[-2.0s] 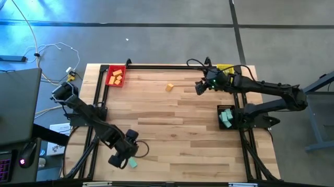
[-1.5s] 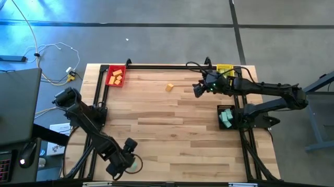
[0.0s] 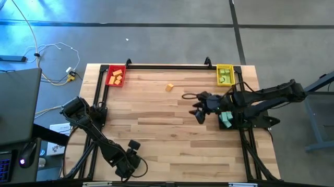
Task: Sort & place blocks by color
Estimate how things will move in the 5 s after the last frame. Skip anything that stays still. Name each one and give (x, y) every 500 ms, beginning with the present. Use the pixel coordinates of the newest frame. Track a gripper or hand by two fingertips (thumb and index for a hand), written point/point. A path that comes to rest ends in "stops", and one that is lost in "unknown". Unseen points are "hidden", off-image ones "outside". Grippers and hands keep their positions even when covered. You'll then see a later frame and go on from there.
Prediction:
teal block: hidden (153, 147) (164, 135) (168, 128) (170, 124) (176, 122) (188, 120) (201, 116) (208, 113) (214, 114) (220, 114)
robot's left gripper: (137, 157)/(136, 160) (152, 143)/(152, 147) (163, 132)/(164, 135) (167, 125)/(168, 128) (171, 121)/(172, 124) (172, 121)/(173, 125) (172, 130)/(173, 134) (171, 138)/(171, 142) (170, 143)/(170, 147) stops
robot's right gripper: (189, 111)/(192, 106) (190, 118)/(193, 114) (178, 128)/(182, 123) (172, 128)/(175, 123) (172, 124)/(175, 120) (175, 123)/(176, 122) (186, 123)/(187, 122) (200, 116)/(201, 115) (209, 112)/(210, 111) (226, 111)/(228, 111) (230, 116)/(234, 114)

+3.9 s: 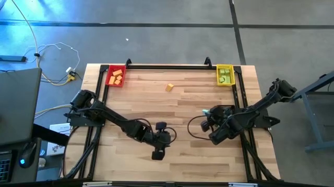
teal block: (207, 113) (213, 114) (219, 114) (223, 115) hidden (232, 121) stops
robot's left gripper: (170, 141)/(170, 145) (170, 144)/(169, 148) (170, 144)/(169, 148) (169, 143)/(168, 147) (162, 143)/(161, 147) (156, 138)/(155, 142) (154, 128)/(153, 132) (155, 114)/(154, 118) (151, 107)/(150, 111) (144, 96)/(145, 100) (143, 98)/(144, 102)
robot's right gripper: (205, 113)/(207, 112) (224, 110)/(225, 109) (231, 115)/(234, 114) (226, 115)/(232, 113) (213, 109)/(219, 107) (195, 104)/(200, 100) (179, 90)/(183, 85) (177, 75)/(181, 70) (176, 62)/(180, 57) (170, 63)/(172, 57) (173, 76)/(172, 71)

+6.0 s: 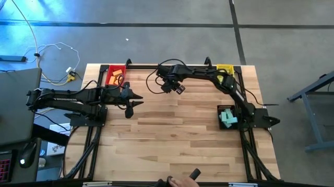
human hand: (170, 182)/(172, 178) (168, 182)/(170, 179) (170, 184)/(173, 181) (177, 186)/(181, 184) outside outside outside outside outside outside outside
robot's left gripper: (143, 98)/(143, 102) (143, 98)/(143, 102) (143, 98)/(143, 102) (142, 99)/(142, 103) (140, 97)/(141, 100) (140, 96)/(140, 100) (140, 94)/(141, 100) (142, 91)/(143, 99) (143, 91)/(144, 97) (142, 92)/(143, 95) (125, 76)/(127, 78)
robot's right gripper: (172, 87)/(168, 83) (172, 88)/(168, 85) (171, 90)/(168, 87) (172, 88)/(171, 85) (164, 86)/(163, 83) (157, 94)/(156, 91) (147, 98)/(146, 94) (145, 97)/(144, 93) (145, 97)/(144, 93) (147, 99)/(146, 91) (151, 96)/(150, 88)

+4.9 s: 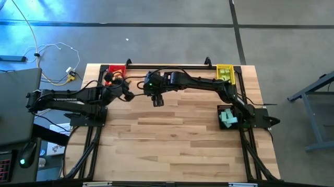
robot's left gripper: (128, 78)/(131, 81) (116, 74)/(119, 76) (111, 75)/(114, 77) (111, 74)/(116, 76) (126, 79)/(130, 82) (136, 93)/(138, 97) (135, 101)/(136, 105) (136, 103)/(136, 108) (136, 100)/(136, 106) stops
robot's right gripper: (150, 95)/(150, 88) (152, 96)/(151, 88) (152, 96)/(151, 88) (153, 97)/(152, 89) (156, 100)/(156, 92) (168, 101)/(168, 94) (171, 103)/(172, 96) (179, 98)/(181, 91) (196, 95)/(199, 89) (206, 94)/(208, 88) (205, 98)/(207, 91)

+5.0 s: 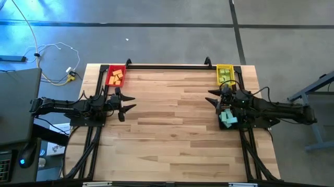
robot's right gripper: (205, 98)/(207, 91) (208, 99)/(210, 92) (211, 98)/(213, 92) stops

